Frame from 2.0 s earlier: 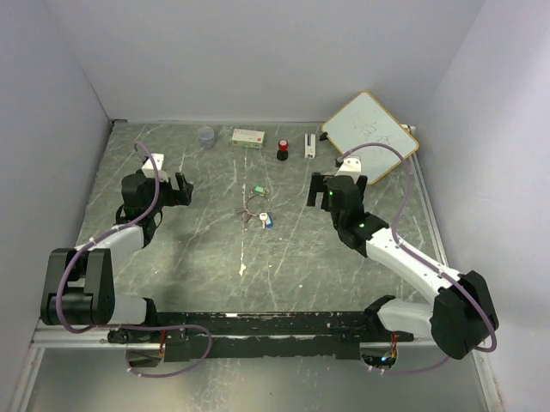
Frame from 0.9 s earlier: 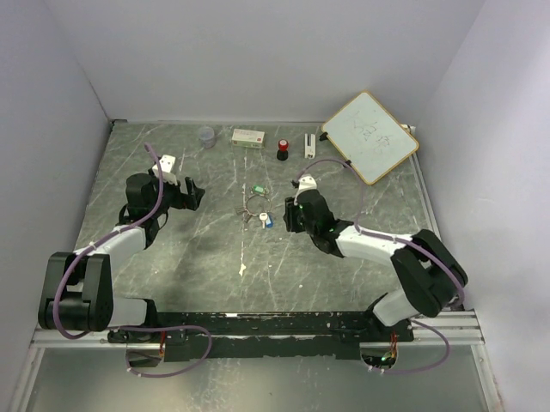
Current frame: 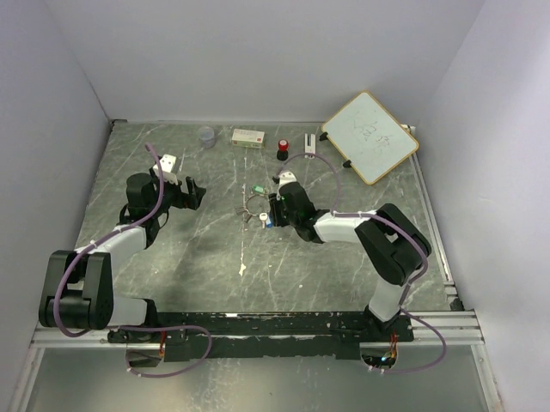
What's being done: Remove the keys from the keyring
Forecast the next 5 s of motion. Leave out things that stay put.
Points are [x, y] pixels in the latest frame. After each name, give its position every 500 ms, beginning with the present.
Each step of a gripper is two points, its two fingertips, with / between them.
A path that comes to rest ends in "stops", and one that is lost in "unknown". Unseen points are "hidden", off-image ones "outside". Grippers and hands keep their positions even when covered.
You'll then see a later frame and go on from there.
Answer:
large metal keyring: [255, 206] [254, 206] [256, 204] [256, 174] [256, 183] [253, 183] [253, 184] [253, 182] [248, 171] [251, 174] [256, 178]
key with blue tag: [266, 221] [267, 222] [266, 220] [249, 189] [254, 214] [243, 208] [245, 207] [243, 204] [237, 195] [241, 201] [246, 205]
robot's left gripper: [183, 182]/[205, 190] [183, 182]/[205, 189] [184, 184]/[205, 191] [195, 176]/[212, 184] [224, 168]/[231, 176] [249, 178]/[256, 190] [255, 185]/[256, 186] [251, 184]/[251, 184] [244, 173]/[244, 173] [248, 175]/[248, 175] [252, 178]/[252, 178]
robot's right gripper: [270, 214]/[277, 212] [269, 216]/[273, 214] [268, 209]/[269, 208] [264, 170]/[266, 169] [261, 174]/[262, 174] [259, 177]/[260, 177] [258, 178]/[260, 177] [261, 178]/[263, 176] [276, 205]/[287, 199] [267, 204]/[277, 197] [261, 203]/[272, 194]

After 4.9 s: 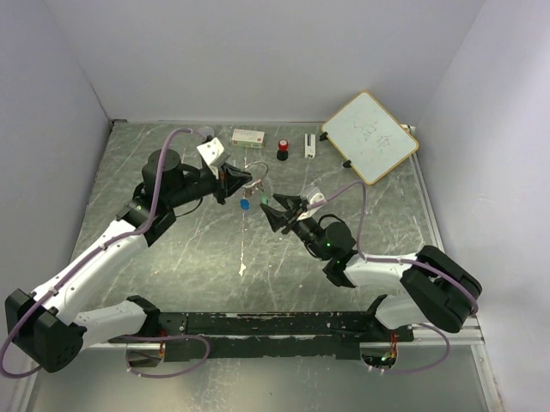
large metal keyring: [255, 176] [257, 181] [257, 181] [256, 179] [250, 173] hidden hidden hidden hidden [278, 209] [273, 208]
key with green tag: [264, 199] [261, 198] [261, 198] [263, 195] [267, 188] hidden hidden hidden hidden hidden hidden
key with blue tag: [245, 203] [247, 208] [247, 208] [245, 207] [241, 202] hidden hidden hidden hidden [284, 227] [274, 226]
robot's left gripper: [251, 176]/[251, 176] [254, 180]/[254, 180] [253, 181]/[253, 181] [252, 179]/[252, 179] [246, 172]/[246, 172] [238, 175]/[241, 177] [244, 173]/[252, 180] [250, 170]/[257, 178] [258, 177]/[265, 188] [264, 186]/[270, 206] [270, 185]/[274, 203]
robot's right gripper: [261, 203]/[273, 194] [260, 201]/[271, 192] [257, 198]/[267, 190] [260, 194]/[263, 192] [265, 189]/[266, 188] [289, 180]/[291, 179] [294, 177]/[296, 176] [292, 178]/[294, 177] [286, 186]/[288, 185] stops

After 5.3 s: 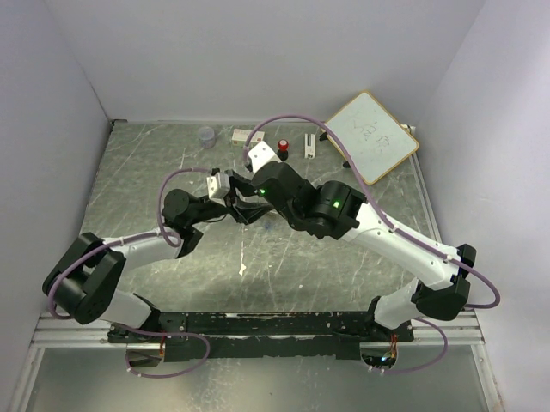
large metal keyring: [270, 208] [282, 213] [276, 209] [276, 214] [273, 215] stops
key with blue tag: [268, 225] [299, 233] hidden [299, 234] [287, 234] [263, 223] hidden [280, 232] [267, 227] hidden hidden

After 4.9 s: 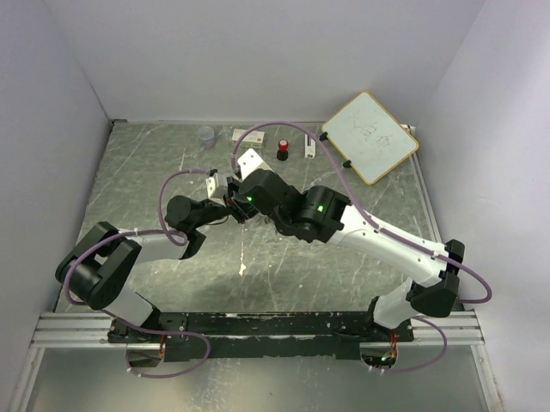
large metal keyring: [269, 213] [266, 213] [263, 214] [266, 213] [266, 212] [266, 211] hidden hidden hidden [248, 215] [254, 215]
robot's left gripper: [274, 193]/[276, 198] [274, 195]/[275, 198] [274, 195]/[275, 199] [274, 195]/[275, 200] [274, 195]/[275, 199] [273, 193]/[275, 198] [273, 193]/[274, 197] [271, 194]/[271, 194] [269, 193]/[269, 193] [268, 197]/[268, 197] [266, 208]/[266, 208]

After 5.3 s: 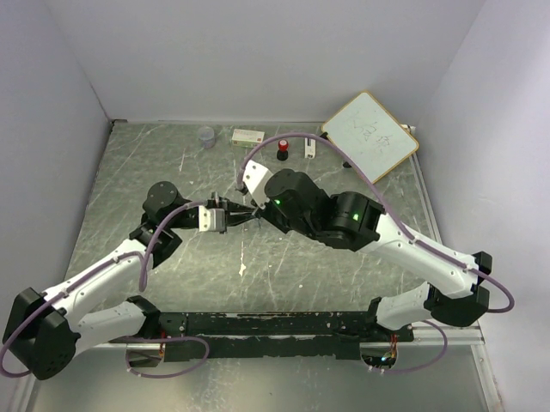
large metal keyring: [258, 215] [258, 219] [259, 232] [259, 216] [257, 206] [251, 204] [250, 204] [253, 198] [253, 196] [253, 196] [249, 206]
key with blue tag: [259, 223] [257, 229] [264, 250] [259, 233] [258, 225] [250, 223] [251, 222] [256, 217] [256, 213] [256, 212] hidden
robot's left gripper: [265, 214]/[265, 214] [263, 219]/[263, 219] [254, 237]/[254, 237] [257, 228]/[257, 228] [266, 196]/[266, 196] [260, 192]/[260, 192] [261, 192]/[261, 192] [260, 187]/[260, 187] [259, 184]/[259, 184] [257, 182]/[257, 182] [255, 179]/[255, 179]
robot's right gripper: [269, 207]/[270, 205] [266, 210]/[267, 208] [269, 207]/[271, 205] [314, 176]/[315, 175] [307, 208]/[308, 208] [296, 208]/[302, 206] [296, 200]/[310, 196] [277, 221]/[286, 215] [256, 220]/[266, 211] [250, 211]/[259, 204] [250, 209]/[251, 208]

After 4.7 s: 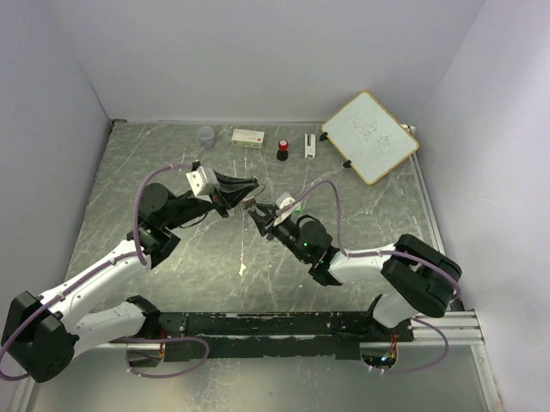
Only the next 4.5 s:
large metal keyring: [253, 196] [247, 212] hidden [259, 214] [260, 217] [268, 222] [262, 223] stops
robot's left gripper: [257, 182]/[257, 182] [247, 171]/[254, 179] [237, 173]/[250, 185] [238, 177]/[251, 190] [246, 183]/[257, 201] [245, 183]/[256, 203] [252, 194]/[258, 211] [255, 195]/[260, 209] [263, 198]/[268, 209] [267, 195]/[273, 204]
robot's right gripper: [249, 210]/[255, 204] [255, 212]/[256, 211] [277, 187]/[279, 187] [269, 198]/[270, 197] [268, 203]/[269, 201] stops

